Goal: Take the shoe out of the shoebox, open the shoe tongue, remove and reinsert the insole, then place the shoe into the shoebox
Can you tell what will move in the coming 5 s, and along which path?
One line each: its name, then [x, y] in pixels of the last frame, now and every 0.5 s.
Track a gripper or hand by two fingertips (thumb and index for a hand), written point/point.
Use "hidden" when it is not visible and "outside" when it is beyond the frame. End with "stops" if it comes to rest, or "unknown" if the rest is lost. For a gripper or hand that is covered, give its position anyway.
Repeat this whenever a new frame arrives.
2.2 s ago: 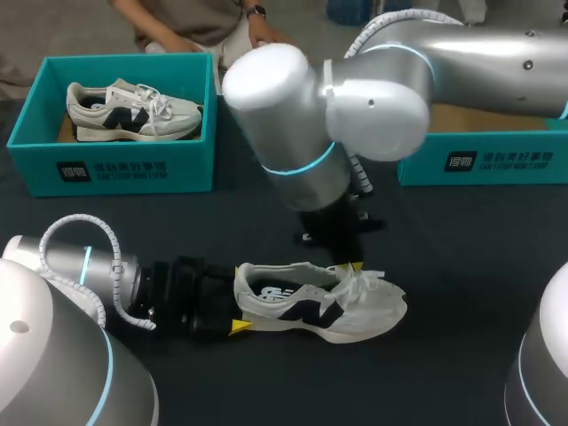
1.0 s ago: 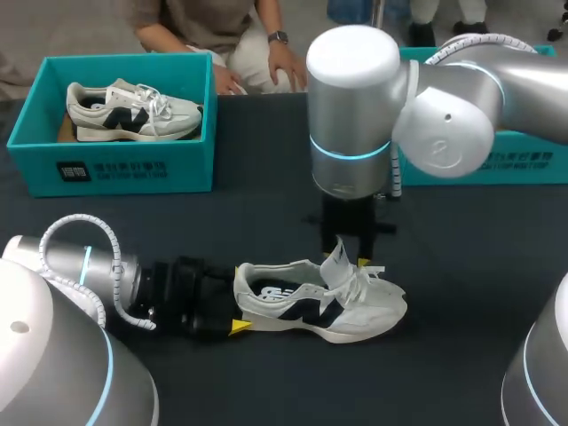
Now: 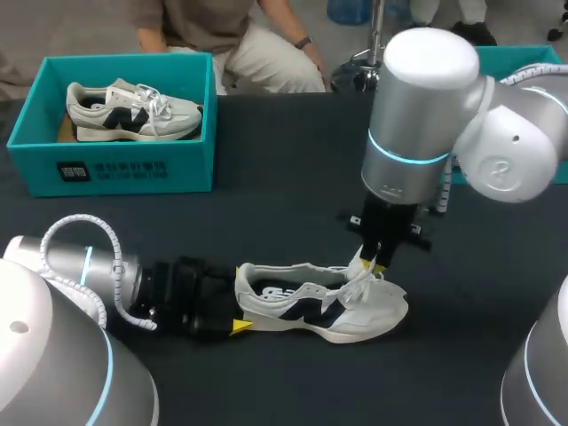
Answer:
right gripper: [367, 270]/[376, 273] [358, 261]/[385, 262] [349, 252]/[393, 252] [342, 252]/[393, 240] [338, 260]/[374, 226] [325, 256]/[340, 212] [326, 254]/[327, 207] [318, 260]/[311, 211] [295, 266]/[295, 220] [284, 270]/[289, 229] [293, 276]/[297, 238]
hand on the left: outside outside outside outside outside [199, 48]/[202, 54] [192, 38]/[188, 47] [185, 21]/[179, 34] outside outside outside
hand on the right: [315, 71]/[325, 84] outside outside outside [317, 70]/[325, 86] [301, 67]/[317, 80] [295, 73]/[309, 83] [295, 75]/[309, 83] outside outside outside

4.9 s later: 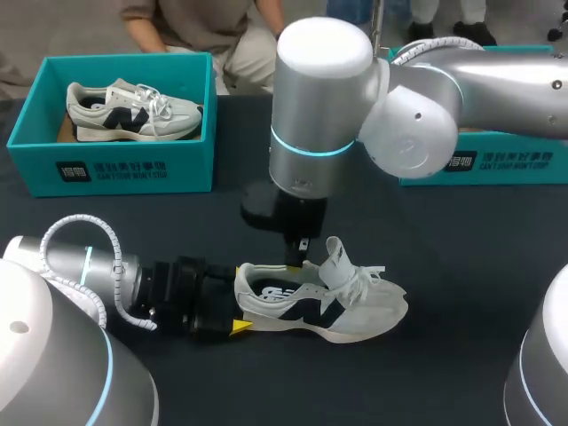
black insole: [317, 302] [317, 302] [317, 302] [317, 302] [317, 302] [316, 303] [316, 305] [316, 304] [315, 300] [314, 294] [306, 287]
right gripper: [293, 273]/[296, 235] [296, 288]/[299, 248] [292, 296]/[296, 256] [295, 296]/[299, 261] [295, 297]/[299, 266] [291, 300]/[294, 275] [287, 303]/[290, 288] [288, 300]/[289, 293] [292, 289]/[294, 284] [297, 276]/[299, 272] [291, 264]/[293, 260]
hand on the left: outside outside outside [142, 51]/[133, 60] [162, 48]/[154, 56] [169, 47]/[164, 55] [149, 51]/[146, 61] outside outside outside outside

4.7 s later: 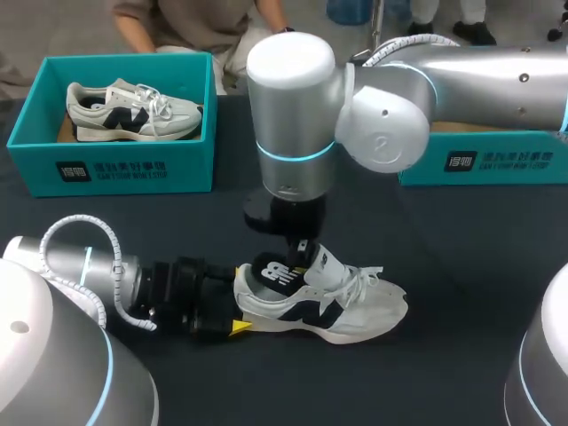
black insole: [313, 292] [302, 284] [294, 279] [292, 279] [292, 280] [292, 280] [289, 263] [281, 223] [275, 185] [275, 178] [275, 178]
right gripper: [298, 272]/[300, 268] [286, 259]/[288, 255] [277, 253]/[279, 249] [272, 260]/[274, 255] [273, 261]/[275, 257] [275, 262]/[278, 257] [274, 245]/[277, 241] [268, 203]/[271, 199] [264, 162]/[268, 159] [266, 155]/[270, 152] [266, 155]/[270, 152]
hand on the right: outside outside outside outside outside outside [287, 75]/[299, 85] [285, 73]/[298, 84] [272, 65]/[284, 77] [243, 74]/[250, 89] [239, 78]/[244, 93]

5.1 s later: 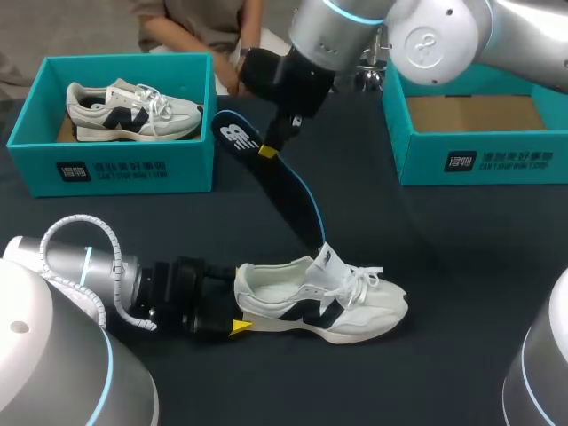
black insole: [275, 178] [262, 141] [257, 116] [262, 110] [266, 91] [278, 71] [296, 53] [307, 43] stops
left gripper: [252, 324]/[248, 274] [252, 324]/[248, 274] [252, 324]/[248, 274] [252, 324]/[248, 274] [252, 324]/[248, 274] [252, 324]/[248, 274] [252, 324]/[248, 274] [252, 324]/[248, 274] [250, 324]/[246, 274] [237, 321]/[240, 271] [221, 313]/[233, 264]
right gripper: [266, 155]/[270, 152] [253, 121]/[257, 118] [251, 94]/[255, 91] [258, 89]/[261, 87] [265, 65]/[269, 63] [280, 40]/[284, 39] [301, 19]/[304, 17] [313, 6]/[317, 4] stops
hand on the left: [239, 78]/[235, 94] [239, 78]/[235, 94] outside [236, 78]/[232, 93] [238, 78]/[233, 94] [239, 78]/[234, 94] [239, 77]/[234, 93] [239, 73]/[233, 90] [225, 52]/[221, 71] [196, 37]/[192, 52] [177, 49]/[177, 58]
hand on the right: [239, 78]/[244, 93] [239, 78]/[245, 94] [240, 78]/[246, 93] outside outside outside outside [235, 65]/[241, 82] [236, 45]/[243, 59] [246, 25]/[251, 34] [278, 34]/[279, 44]

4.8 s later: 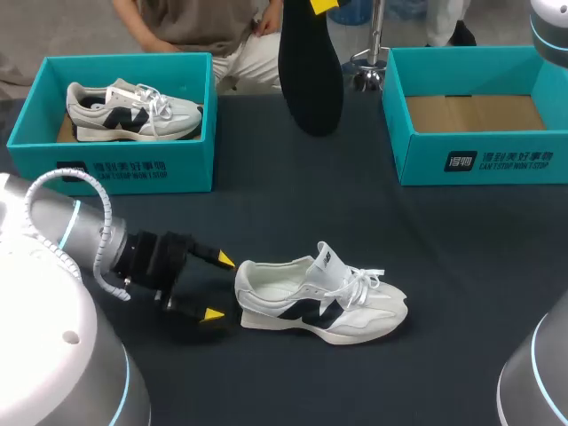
left gripper: [225, 315]/[235, 266] [215, 310]/[229, 262] [209, 302]/[225, 255] [210, 296]/[228, 248] [213, 297]/[230, 248] [213, 297]/[230, 248] [217, 293]/[233, 244] [231, 287]/[247, 239] [254, 287]/[269, 241] [278, 288]/[291, 244] [288, 286]/[297, 261]
hand on the right: [258, 27]/[257, 35] [307, 46]/[311, 57] [336, 58]/[343, 70] [337, 55]/[344, 68] [337, 54]/[344, 65] [341, 57]/[348, 69] [344, 56]/[351, 67] [343, 55]/[351, 67] outside outside outside

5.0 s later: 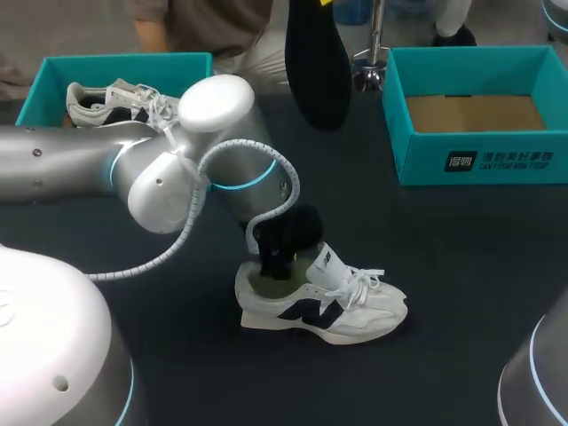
white sneaker: [321, 299] [321, 298] [318, 299] [316, 299] [308, 293] [302, 290] [306, 296] [309, 301] [312, 306] stops
left gripper: [288, 286]/[297, 261] [292, 278]/[299, 263] [297, 267]/[303, 258] [303, 263]/[309, 257] [303, 254]/[311, 250] [305, 247]/[313, 245] [312, 253]/[321, 252] [316, 261]/[325, 260] [320, 268]/[329, 267] [315, 271]/[338, 268] [309, 265]/[344, 248]

